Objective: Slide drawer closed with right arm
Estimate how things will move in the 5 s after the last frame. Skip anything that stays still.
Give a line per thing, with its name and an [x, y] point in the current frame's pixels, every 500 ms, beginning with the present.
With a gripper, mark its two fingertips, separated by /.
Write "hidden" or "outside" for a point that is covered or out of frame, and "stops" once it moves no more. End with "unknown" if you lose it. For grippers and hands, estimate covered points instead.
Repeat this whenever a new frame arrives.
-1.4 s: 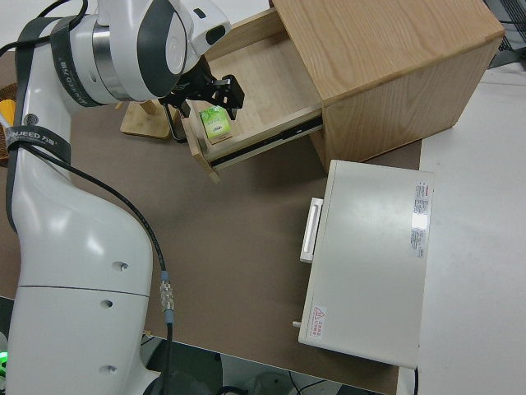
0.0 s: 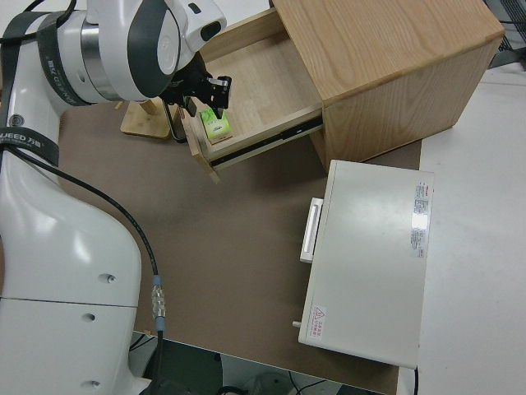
wooden drawer with black handle: [242, 97] [242, 97] [242, 97] [242, 97] [242, 97] [242, 97] [242, 97] [242, 97] [249, 94] [264, 88] [279, 81]
green tea packet: [215, 123] [215, 123] [215, 123] [215, 123] [215, 123] [215, 123] [215, 123] [215, 123] [225, 119] [249, 109] [274, 99]
black robot gripper: [193, 116]/[219, 118] [201, 115]/[210, 117] [183, 113]/[187, 114] [162, 118]/[166, 118] [150, 130]/[155, 128] [137, 142]/[143, 139] [141, 144]/[146, 140] [157, 137]/[163, 133] [178, 128]/[183, 124] [204, 117]/[208, 113] [229, 105]/[233, 101]

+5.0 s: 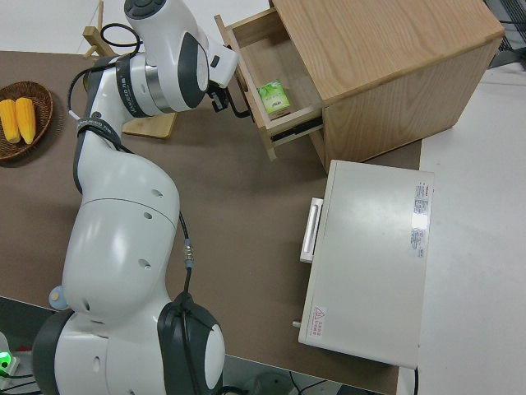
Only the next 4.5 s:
wooden drawer with black handle: [279, 81] [288, 75] [297, 70] [300, 67] stops
black robot gripper: [229, 105]/[233, 101] [252, 101]/[256, 96] [275, 96]/[279, 92] [281, 95]/[285, 91] [275, 97]/[279, 93] [258, 100]/[262, 96] [201, 106]/[206, 104] [191, 116]/[196, 116] [183, 118]/[203, 119] [176, 118]/[213, 120]

